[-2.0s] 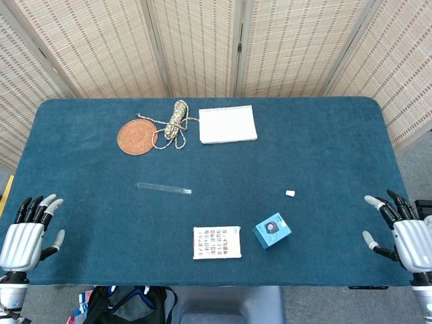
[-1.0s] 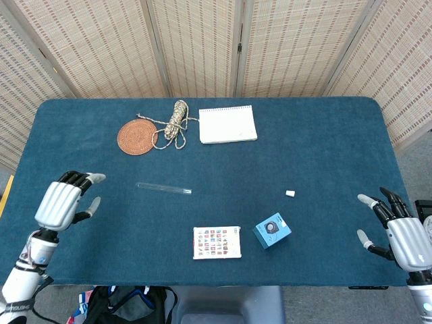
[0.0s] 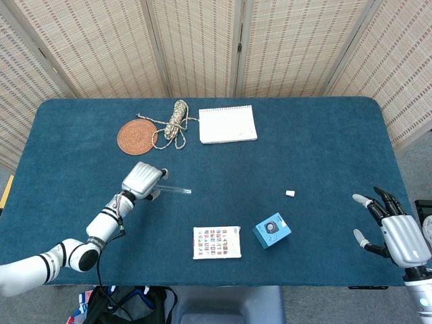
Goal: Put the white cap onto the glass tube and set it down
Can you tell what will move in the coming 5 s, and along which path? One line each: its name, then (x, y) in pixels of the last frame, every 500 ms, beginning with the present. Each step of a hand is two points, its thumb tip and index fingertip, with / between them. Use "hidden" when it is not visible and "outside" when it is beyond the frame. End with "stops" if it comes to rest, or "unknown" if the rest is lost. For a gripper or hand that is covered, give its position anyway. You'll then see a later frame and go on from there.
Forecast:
clear glass tube: (163, 188) (163, 188) (163, 188) (163, 188) (163, 188) (163, 188) (161, 187) (157, 189) (159, 194) (158, 196) (158, 198)
left robot hand: (159, 192)/(165, 178) (164, 192)/(168, 181) (167, 193)/(170, 184) (167, 194)/(170, 185) (166, 193)/(168, 186) (166, 192)/(168, 186) (165, 191)/(167, 185) (162, 194)/(164, 187) (163, 198)/(165, 192) (163, 200)/(165, 194) (162, 203)/(164, 195)
right robot hand: (356, 231)/(354, 196) (356, 229)/(354, 194) (356, 228)/(355, 194) (358, 228)/(357, 194) (358, 228)/(357, 194) (363, 225)/(361, 192) (368, 217)/(361, 188) (358, 204)/(341, 186) (333, 198)/(318, 189) (313, 200)/(301, 194) (305, 198)/(293, 193)

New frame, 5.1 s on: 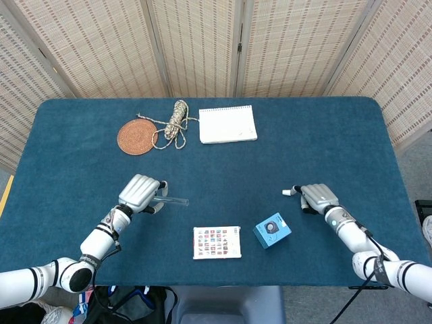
small white cap: (287, 192) (283, 190) (283, 190) (283, 190) (283, 190) (283, 190) (283, 190) (283, 190) (283, 190) (282, 188) (274, 181)
right robot hand: (303, 198)/(292, 193) (299, 195)/(286, 188) (302, 194)/(290, 183) (307, 195)/(299, 174) (301, 198)/(296, 175) (289, 196)/(287, 182) (285, 196)/(282, 184) (283, 195)/(281, 186) (283, 195)/(281, 187) (282, 192)/(281, 184) (275, 186)/(273, 178)

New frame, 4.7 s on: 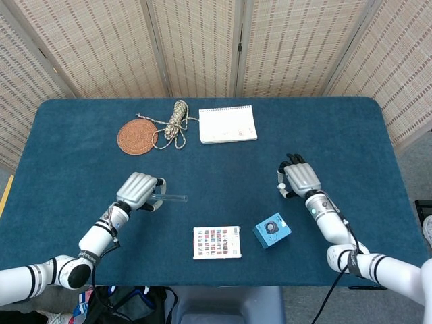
clear glass tube: (157, 197) (163, 195) (181, 196) (190, 199) (191, 200) (193, 200) (193, 202) (194, 203) (194, 205) (192, 202) (186, 200)
small white cap: (281, 186) (269, 178) (248, 184) (237, 191) (229, 196) (227, 197) (224, 196) (223, 197) (221, 198) (222, 201) (217, 202)
left robot hand: (161, 201)/(163, 194) (168, 199)/(170, 192) (187, 199)/(188, 192) (196, 202)/(197, 194) (197, 203)/(199, 195) (198, 204)/(199, 196) (199, 206)/(200, 197) (200, 206)/(202, 198) (201, 207)/(203, 199) (197, 206)/(198, 198) (189, 204)/(190, 196)
right robot hand: (281, 190)/(280, 182) (271, 183)/(269, 175) (251, 189)/(248, 180) (239, 197)/(237, 187) (232, 201)/(229, 192) (229, 202)/(227, 192) (227, 201)/(224, 192) (226, 202)/(223, 192) (223, 202)/(220, 193) (225, 207)/(216, 187) (236, 206)/(225, 178)

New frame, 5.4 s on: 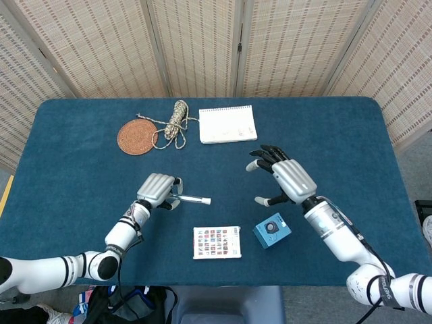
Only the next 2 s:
left robot hand: (179, 200)/(180, 194) (184, 200)/(185, 193) (184, 199)/(187, 189) (153, 192)/(156, 177) (95, 201)/(94, 187)
right robot hand: (257, 199)/(248, 169) (271, 196)/(264, 167) (278, 196)/(272, 167) (307, 192)/(300, 169) (343, 202)/(337, 183)

